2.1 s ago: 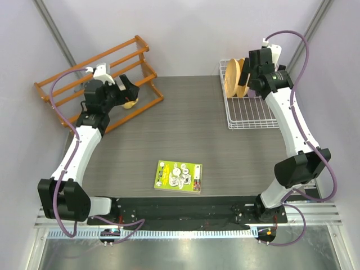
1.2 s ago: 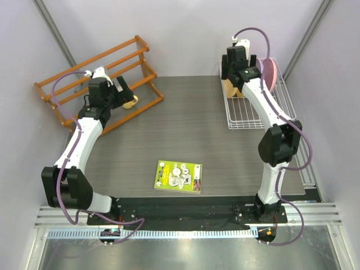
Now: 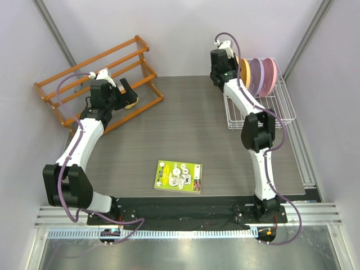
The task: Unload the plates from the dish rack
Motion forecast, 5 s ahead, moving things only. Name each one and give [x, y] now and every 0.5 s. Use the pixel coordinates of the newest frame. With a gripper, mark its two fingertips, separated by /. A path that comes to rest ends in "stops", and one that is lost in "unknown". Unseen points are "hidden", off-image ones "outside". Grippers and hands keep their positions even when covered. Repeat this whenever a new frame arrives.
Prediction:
yellow plate: [232, 75] [227, 64] [207, 66] [187, 106] [179, 108] [174, 113] [169, 125] [165, 130] stops
yellow plate: [242, 78] [242, 78] [242, 78] [242, 78] [242, 78] [242, 78] [242, 78] [242, 78] [242, 78] [244, 74] [240, 70]
robot's left gripper: [119, 101]/[136, 95] [122, 103]/[139, 97] [135, 101]/[150, 96] [152, 107]/[164, 103] [156, 113]/[164, 110] [157, 115]/[157, 115] [151, 128]/[151, 128] [142, 133]/[150, 130] [135, 127]/[148, 123] [133, 121]/[147, 116] [133, 122]/[147, 117]
robot's right gripper: [237, 69]/[239, 69] [235, 57]/[236, 57] [233, 60]/[235, 60] [207, 102]/[207, 102] [200, 106]/[201, 106] [195, 105]/[203, 106] [220, 100]/[233, 102] [243, 81]/[256, 83] [244, 75]/[254, 75] [250, 75]/[250, 75] [248, 64]/[248, 64]

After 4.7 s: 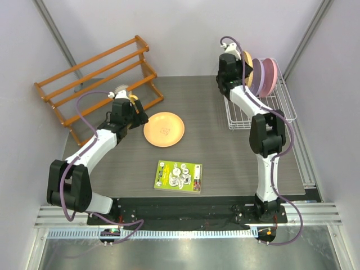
yellow plate: [246, 71] [234, 69] [210, 89] [187, 107] [181, 108] [171, 117] [162, 124] [164, 128] stops
robot's left gripper: [133, 121]/[147, 116] [135, 120]/[150, 115] [147, 111]/[160, 107] [158, 106]/[170, 102] [163, 107]/[164, 107] [154, 116]/[154, 116] [145, 126]/[147, 125] [141, 132]/[155, 124] [137, 117]/[153, 110] stops
robot's right gripper: [250, 68]/[250, 68] [242, 66]/[242, 66] [230, 76]/[230, 76] [208, 105]/[209, 105] [203, 109]/[203, 109] [209, 105]/[214, 106] [214, 106]/[219, 107] [230, 102]/[235, 103] [258, 75]/[262, 75] [262, 68]/[266, 68] [257, 69]/[267, 69]

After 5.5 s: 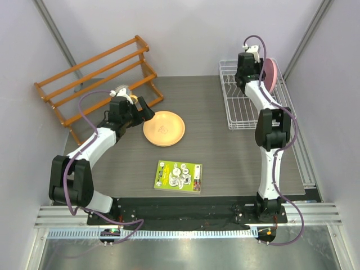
purple plate: hidden hidden [261, 62] [242, 69] [218, 78] [198, 95] [193, 102] [186, 110] [173, 118] [164, 121] [164, 126]
robot's left gripper: [138, 119]/[154, 113] [139, 120]/[154, 113] [139, 120]/[154, 114] [138, 117]/[154, 111] [144, 113]/[159, 109] [156, 115]/[170, 112] [160, 116]/[174, 114] [168, 112]/[168, 112] [152, 119]/[153, 119] [147, 124]/[147, 124] [144, 126]/[156, 122]
robot's right gripper: [259, 75]/[264, 75] [265, 72]/[265, 72] [264, 64]/[264, 64] [269, 55]/[269, 56] [239, 77]/[239, 77] [218, 99]/[218, 99] [210, 109]/[210, 109] [207, 113]/[208, 113] [209, 112]/[216, 113] [212, 112]/[219, 113] [221, 110]/[229, 112]

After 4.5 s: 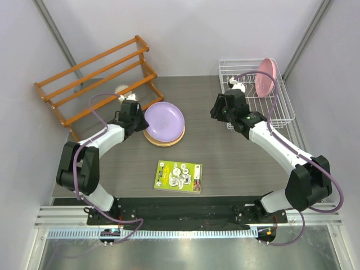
pink plate: [265, 78] [265, 78] hidden hidden [265, 78] [266, 78] [273, 71] [272, 60] [242, 66] [201, 96] [189, 106]
robot's left gripper: [147, 124]/[148, 124] [143, 126]/[157, 122] [141, 120]/[157, 115] [143, 118]/[159, 113] [145, 120]/[161, 115] [145, 119]/[161, 115] [146, 120]/[162, 116] [145, 119]/[161, 114] [147, 117]/[163, 112] [152, 114]/[167, 110] [161, 113]/[171, 111]
robot's right gripper: [212, 112]/[219, 113] [224, 110]/[231, 111] [264, 80]/[272, 82] [273, 75]/[280, 76] [275, 75]/[290, 76] [275, 78]/[281, 78] [280, 73]/[280, 73] [287, 65]/[288, 65] [260, 61]/[261, 61] [217, 101]/[218, 101] [202, 110]/[203, 110]

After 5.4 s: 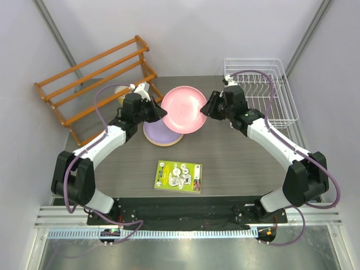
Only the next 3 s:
pink plate: [184, 110] [173, 117] [164, 119] [164, 122] [164, 125] stops
robot's left gripper: [165, 112]/[166, 112] [156, 119]/[156, 119] [146, 121]/[147, 121] [145, 126]/[152, 124] [137, 125]/[154, 119] [129, 109]/[147, 105] [120, 104]/[140, 101]
robot's right gripper: [201, 110]/[207, 112] [207, 109]/[217, 111] [208, 110]/[217, 112] [208, 111]/[217, 113] [212, 111]/[222, 112] [233, 107]/[253, 109] [245, 108]/[266, 112]

